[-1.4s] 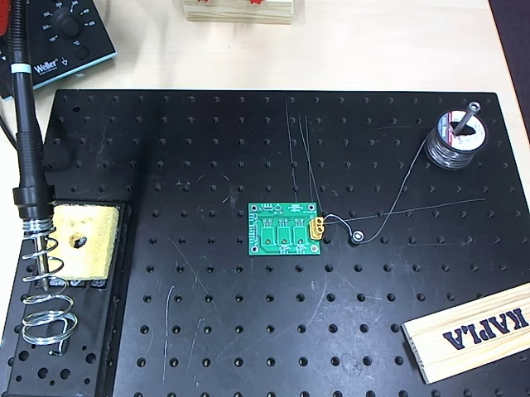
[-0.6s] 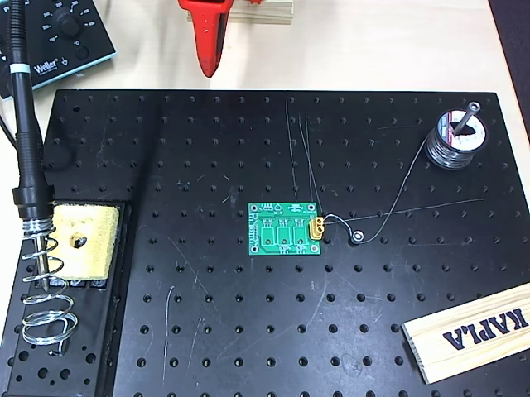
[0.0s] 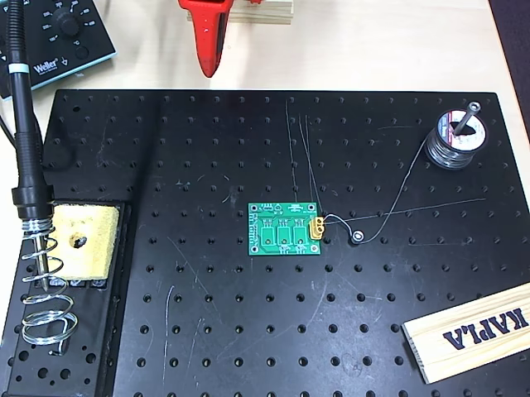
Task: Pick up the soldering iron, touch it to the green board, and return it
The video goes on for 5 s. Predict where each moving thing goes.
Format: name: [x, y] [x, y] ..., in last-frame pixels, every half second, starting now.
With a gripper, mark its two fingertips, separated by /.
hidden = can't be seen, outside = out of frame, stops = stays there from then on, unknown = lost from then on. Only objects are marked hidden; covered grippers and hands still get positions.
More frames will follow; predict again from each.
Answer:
black soldering iron: [27, 135] [27, 135] [27, 135] [27, 135] [27, 135] [27, 135] [27, 135] [25, 135] [21, 130] [18, 117] [15, 104]
red robot gripper: [209, 77]/[213, 72] [209, 77]/[213, 72] [209, 77]/[213, 72] [204, 71]/[208, 66] [191, 57]/[195, 52] [178, 43]/[182, 38] [102, 110]/[123, 98] [28, 166]/[63, 146] [0, 166]/[35, 145] [0, 152]/[31, 134] [0, 138]/[27, 123]

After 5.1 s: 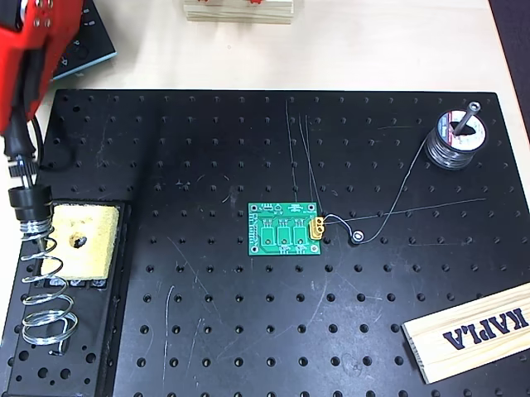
black soldering iron: [15, 101] [76, 102] [137, 104] [199, 105] [209, 117] [219, 129] [227, 139] [226, 140] [225, 141] [223, 141] [220, 141]
red robot gripper: [0, 135]/[26, 121] [69, 136]/[90, 121] [137, 137]/[153, 121] [206, 138]/[217, 121] [219, 153]/[227, 134] [232, 167]/[238, 147] [242, 179]/[246, 158] [241, 180]/[245, 159] stops

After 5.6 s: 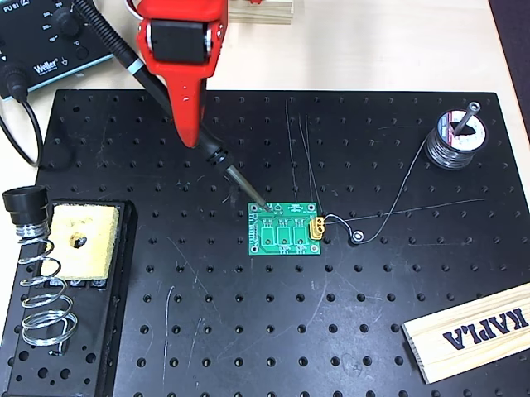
black soldering iron: [170, 102] [200, 106] [217, 119] [225, 127] [222, 133] [219, 139] [215, 140] [212, 141] [209, 142] [207, 141] [193, 126]
red robot gripper: [190, 147]/[198, 128] [220, 147]/[225, 128] [236, 158]/[240, 139] [244, 163]/[247, 144] [241, 168]/[244, 149] [238, 172]/[242, 153] [235, 174]/[239, 155] [232, 176]/[236, 157] [229, 178]/[233, 159] [227, 177]/[231, 158] [210, 162]/[217, 143]

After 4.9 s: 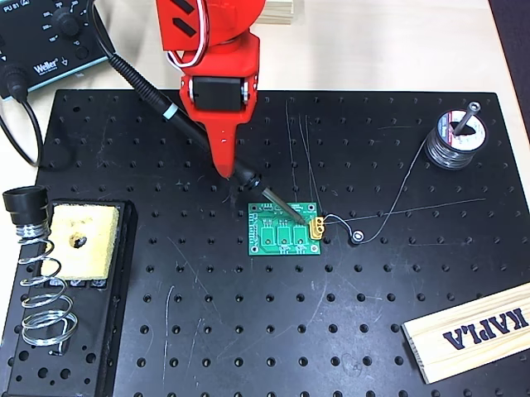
black soldering iron: [205, 141] [143, 65] [28, 12] [9, 80] [3, 89] [8, 89] [13, 110] [19, 131] [20, 146] [31, 147] [46, 142]
red robot gripper: [225, 177]/[230, 158] [150, 101]/[163, 84] [7, 15]/[40, 10] [2, 27]/[11, 22] [0, 53]/[5, 48] [0, 85]/[14, 78] [1, 112]/[25, 104] [2, 140]/[35, 130] [1, 158]/[37, 148] [12, 160]/[49, 149] [27, 157]/[64, 146]

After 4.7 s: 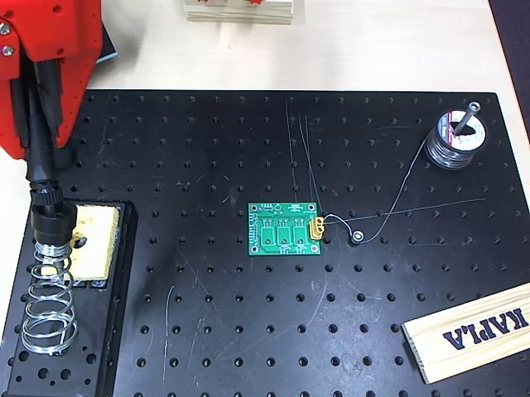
black soldering iron: [40, 144] [51, 141] [62, 138] [72, 136] [61, 127] [41, 121] stops
red robot gripper: [20, 159]/[57, 147] [31, 156]/[69, 146] [43, 154]/[80, 145] [54, 154]/[92, 145] [106, 163]/[145, 144] [118, 151]/[161, 127] [67, 123]/[116, 103] [28, 108]/[77, 92] [43, 87]/[85, 77] [121, 74]/[146, 69] [204, 74]/[211, 72]

